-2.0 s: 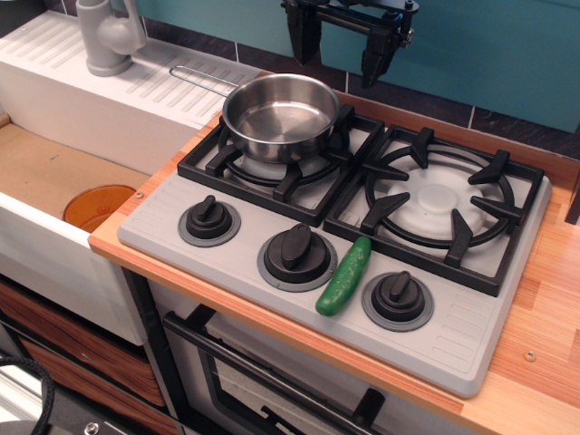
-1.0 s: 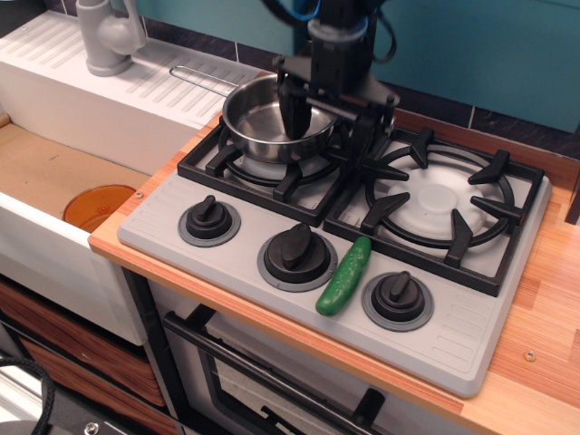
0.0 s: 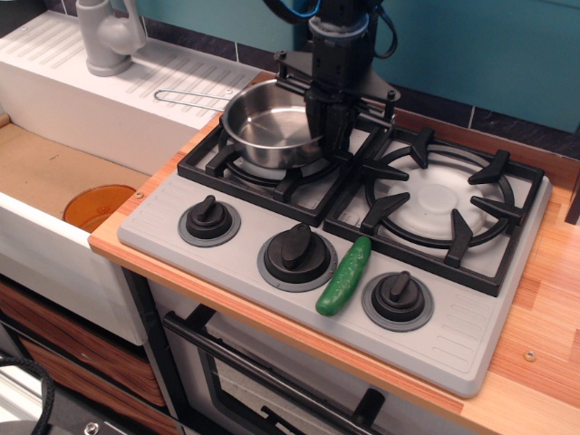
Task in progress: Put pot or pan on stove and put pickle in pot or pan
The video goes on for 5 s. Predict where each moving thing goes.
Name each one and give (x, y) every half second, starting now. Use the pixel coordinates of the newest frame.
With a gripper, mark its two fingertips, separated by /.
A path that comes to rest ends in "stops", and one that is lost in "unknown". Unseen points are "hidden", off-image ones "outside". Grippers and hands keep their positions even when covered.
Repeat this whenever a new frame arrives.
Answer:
steel pot with wire handle: (275, 123) (290, 106) (328, 109) (415, 132) (468, 150) (449, 169) (446, 173) stops
black robot gripper: (319, 145)/(329, 152) (333, 117)/(344, 123) (378, 121)/(390, 128) (469, 147)/(483, 155) (523, 169)/(539, 179) (489, 165)/(521, 178) (462, 157)/(538, 194) (390, 118)/(457, 154) (362, 112)/(426, 148) (355, 127)/(421, 167) (330, 148)/(402, 192)

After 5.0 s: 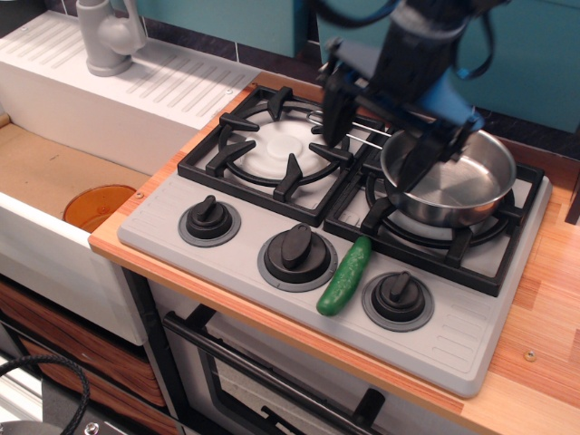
green toy pickle: (345, 277) (345, 277) (345, 277) (342, 276) (343, 276) (345, 277) (346, 279) (354, 269) (362, 228) (396, 171) (415, 145)
black robot gripper: (330, 148)/(402, 192) (311, 209)/(380, 248) (291, 264)/(359, 295) (294, 256)/(364, 288) (302, 243)/(377, 276) (327, 245)/(379, 276) (344, 257)/(377, 276) (355, 248)/(385, 266) (365, 208)/(396, 227) (398, 155)/(427, 168) (414, 130)/(443, 142)

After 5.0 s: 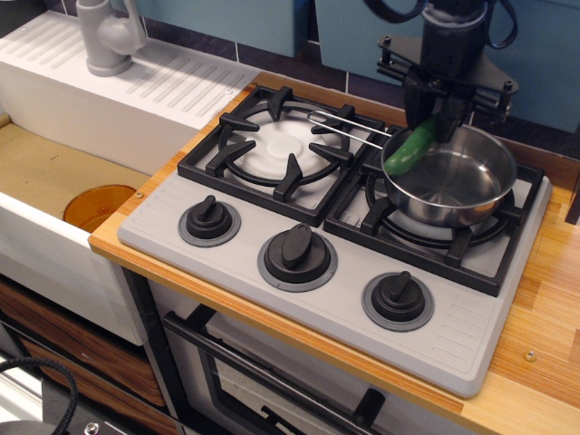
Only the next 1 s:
green toy pickle: (415, 145) (460, 179) (469, 186)
black robot gripper: (414, 130)/(443, 142) (392, 127)/(454, 151) (372, 93)/(440, 121)

